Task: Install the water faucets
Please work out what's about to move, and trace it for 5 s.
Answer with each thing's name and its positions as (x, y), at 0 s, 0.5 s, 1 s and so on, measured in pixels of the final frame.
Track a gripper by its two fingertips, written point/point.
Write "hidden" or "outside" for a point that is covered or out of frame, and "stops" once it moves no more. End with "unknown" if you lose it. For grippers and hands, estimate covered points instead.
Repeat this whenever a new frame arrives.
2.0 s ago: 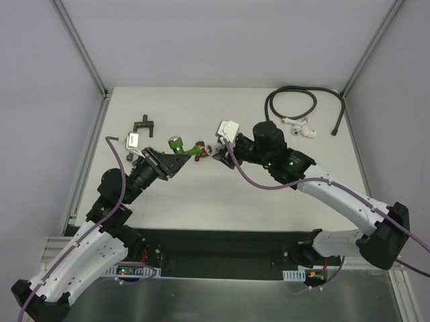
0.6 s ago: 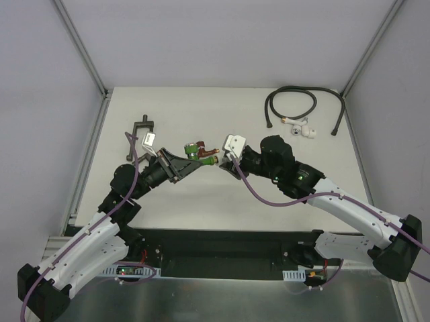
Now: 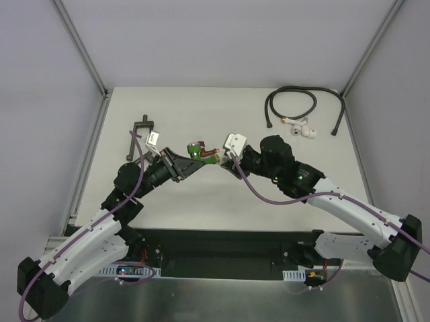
green faucet with chrome cap: (200, 156) (200, 156) (201, 157) (202, 159) (203, 165) (204, 171) (206, 173) (206, 177) (207, 173) (205, 169) (203, 164)
white plastic elbow fitting: (225, 158) (224, 158) (224, 159) (224, 161) (224, 165) (223, 170) (224, 170) (223, 172) (224, 170) (224, 167) (224, 164)
robot's left gripper: (204, 162)/(205, 162) (204, 161)/(206, 162) (206, 162)/(208, 163) (206, 165)/(208, 168) (205, 171)/(208, 175) (204, 172)/(206, 177) (205, 173)/(207, 179) (206, 175)/(207, 181) (207, 173)/(209, 179) (206, 167)/(209, 171) (205, 163)/(208, 166)
robot's right gripper: (221, 164)/(226, 152) (220, 164)/(226, 152) (221, 164)/(227, 153) (221, 167)/(226, 156) (220, 173)/(225, 162) (219, 175)/(223, 165) (219, 176)/(222, 167) (220, 179)/(223, 169) (220, 177)/(223, 168) (219, 171)/(222, 161) (219, 169)/(223, 158)

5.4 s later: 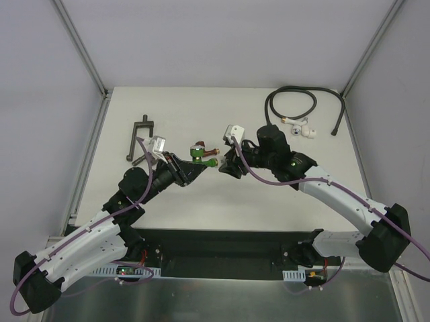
green faucet with chrome cap: (201, 160) (198, 161) (195, 163) (194, 169) (189, 167) (185, 160) (191, 152) (192, 146) (192, 144) (196, 143) (193, 149)
white plastic elbow fitting: (224, 162) (223, 162) (222, 164) (217, 164) (218, 155) (223, 146) (232, 141) (228, 141) (224, 142) (225, 139) (230, 156)
robot's left gripper: (204, 164)/(207, 165) (203, 165)/(205, 164) (202, 169)/(203, 166) (201, 173)/(201, 170) (193, 173)/(193, 171) (192, 165)/(192, 165) (196, 156)/(195, 156) (196, 150)/(195, 150) (198, 148)/(196, 149) (203, 147)/(201, 147) (196, 153)/(196, 153)
robot's right gripper: (219, 169)/(223, 158) (219, 168)/(223, 157) (219, 169)/(223, 158) (212, 167)/(216, 155) (216, 156)/(221, 147) (220, 150)/(225, 142) (228, 144)/(234, 134) (224, 146)/(230, 133) (219, 146)/(226, 132) (220, 143)/(226, 130) (223, 143)/(231, 134)

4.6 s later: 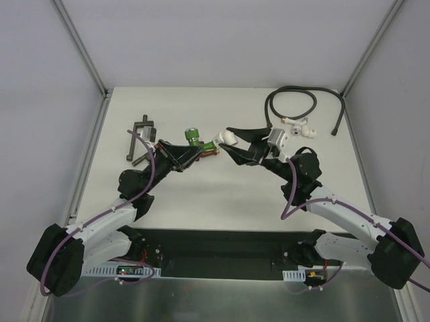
green faucet with chrome cap: (198, 143) (191, 152) (185, 160) (184, 161) (185, 161) (185, 161) stops
white plastic elbow fitting: (225, 139) (231, 162) (237, 184) (235, 189) (242, 195) (248, 196) (243, 199) (234, 195) (240, 191) stops
robot's left gripper: (203, 147)/(202, 146) (190, 154)/(190, 154) (188, 164)/(191, 164) (187, 166)/(190, 166) (188, 165)/(191, 165) (190, 165)/(192, 166) (188, 165)/(190, 166) stops
robot's right gripper: (220, 142)/(226, 129) (229, 148)/(237, 141) (233, 178)/(242, 178) (229, 184)/(242, 185) (240, 195)/(254, 193) (244, 187)/(256, 180) (245, 211)/(257, 205) (224, 201)/(235, 195) (245, 189)/(257, 186) (239, 194)/(250, 192) (236, 193)/(246, 191)

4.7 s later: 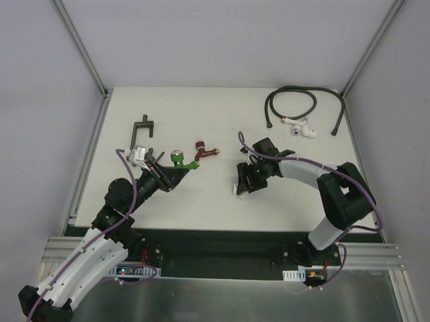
green faucet with chrome cap: (182, 162) (182, 162) (183, 162) (186, 162) (191, 162) (190, 161) (189, 160) stops
white plastic elbow fitting: (240, 191) (238, 192) (235, 179) (231, 169) (224, 162) (221, 158) stops
robot's left gripper: (185, 167)/(188, 168) (185, 167)/(188, 168) (186, 165)/(188, 165) (191, 165)/(191, 165) (196, 167)/(195, 167) (195, 165)/(194, 165) stops
robot's right gripper: (238, 193)/(248, 191) (237, 194)/(244, 192) (238, 194)/(245, 189) (231, 174)/(237, 164) (225, 165)/(231, 154) (220, 163)/(226, 152) stops

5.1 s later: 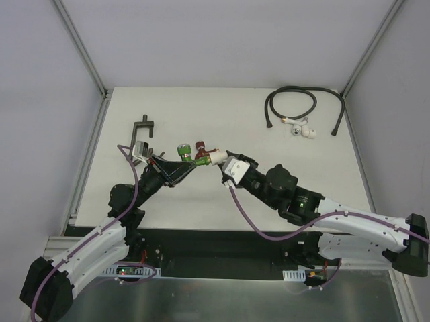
green faucet with chrome cap: (190, 157) (189, 158) (192, 162) (195, 167) (196, 175) (198, 183) (200, 189) (197, 184) (189, 165) (191, 163) (193, 161)
white plastic elbow fitting: (220, 158) (219, 158) (221, 161) (224, 165) (223, 170) (223, 175) (222, 183) (217, 186) (213, 170) (217, 167) (221, 165)
robot's left gripper: (196, 163)/(194, 163) (195, 164)/(194, 164) (198, 165)/(198, 168) (200, 172)/(200, 176) (200, 177)/(201, 183) (202, 182)/(203, 188) (203, 181)/(204, 187) (203, 181)/(205, 186) (189, 165)/(191, 165) (193, 165)/(193, 164) (197, 164)/(196, 163)
robot's right gripper: (218, 163)/(225, 152) (219, 163)/(225, 153) (222, 164)/(228, 153) (224, 170)/(229, 159) (225, 175)/(229, 166) (226, 179)/(230, 172) (225, 178)/(230, 171) (227, 165)/(239, 146) (225, 178)/(234, 154) (220, 171)/(227, 145) (219, 177)/(225, 149)

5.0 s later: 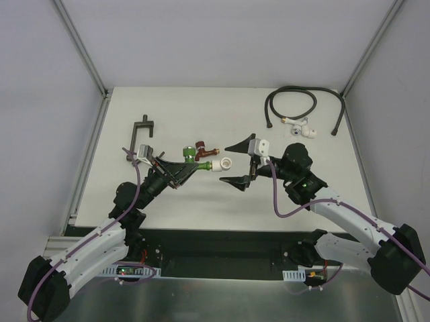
green faucet with chrome cap: (193, 161) (197, 160) (198, 159) (198, 158) (191, 166) (192, 179) (192, 181) (191, 163) (194, 160) (197, 161) (200, 162)
white plastic elbow fitting: (222, 164) (226, 166) (228, 166) (228, 164) (223, 164) (218, 165) (212, 156) (215, 143) (216, 143) stops
robot's left gripper: (197, 164)/(196, 163) (201, 164)/(200, 163) (203, 163)/(202, 162) (203, 161)/(203, 161) (197, 170)/(198, 176) (197, 178)/(198, 187) (197, 173)/(200, 197) (174, 153)/(189, 171) (184, 162)/(186, 157) (194, 163)/(194, 156) (189, 163)/(193, 159)
robot's right gripper: (219, 177)/(225, 150) (220, 177)/(223, 153) (219, 174)/(222, 157) (219, 170)/(220, 159) (215, 173)/(214, 163) (213, 175)/(210, 169) (209, 164)/(206, 159) (211, 151)/(210, 146) (212, 150)/(212, 144) (213, 150)/(213, 144) (214, 149)/(216, 143)

